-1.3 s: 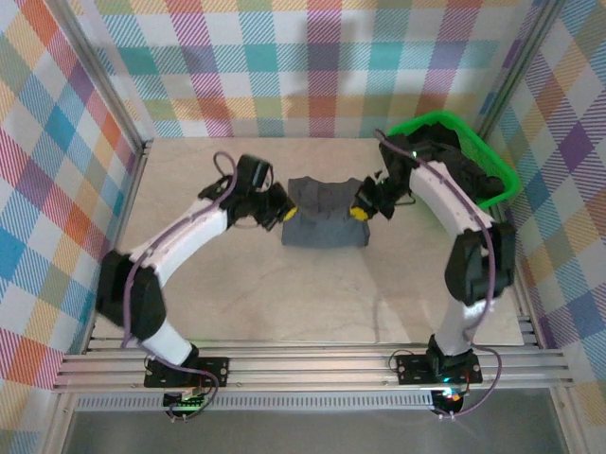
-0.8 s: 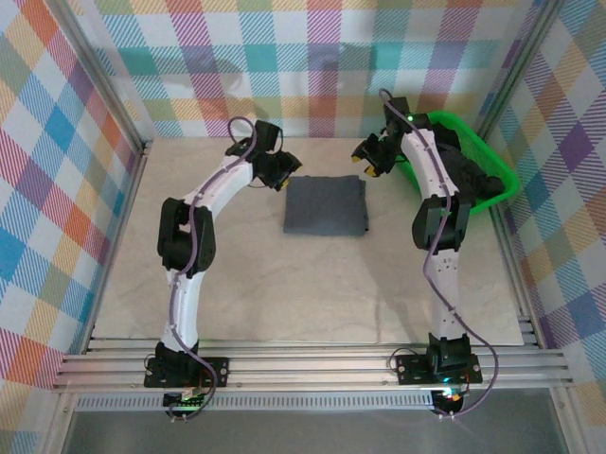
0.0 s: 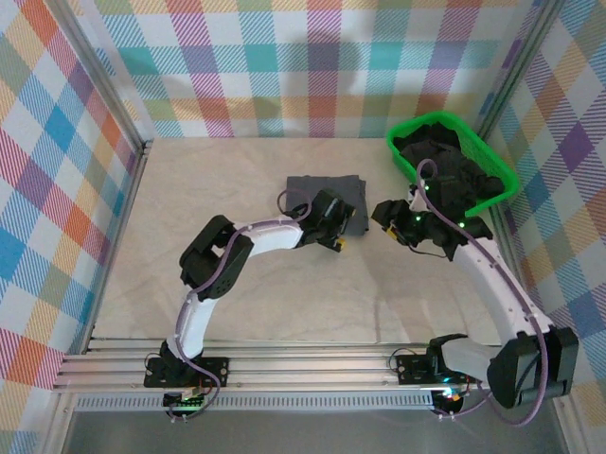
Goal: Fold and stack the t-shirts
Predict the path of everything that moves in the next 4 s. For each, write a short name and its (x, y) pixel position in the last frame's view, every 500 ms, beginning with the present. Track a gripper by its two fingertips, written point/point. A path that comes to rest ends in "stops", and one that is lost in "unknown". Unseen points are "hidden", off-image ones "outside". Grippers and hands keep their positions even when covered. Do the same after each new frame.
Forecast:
gray t-shirt: (326, 205) (325, 201) (227, 174) (193, 164) stops
robot's left gripper: (344, 239)/(352, 215) (352, 221)/(352, 221) (254, 194)/(254, 193) (213, 182)/(213, 181) (199, 194)/(216, 172) (202, 201)/(233, 182) (171, 245)/(207, 238) (176, 235)/(208, 227) (180, 228)/(212, 220)
robot's right gripper: (372, 216)/(383, 226) (378, 219)/(388, 229) (377, 209)/(387, 218) (371, 203)/(381, 211) (366, 187)/(383, 200) (384, 176)/(410, 192) (403, 235)/(437, 239) (405, 213)/(437, 216) (399, 222)/(431, 223)

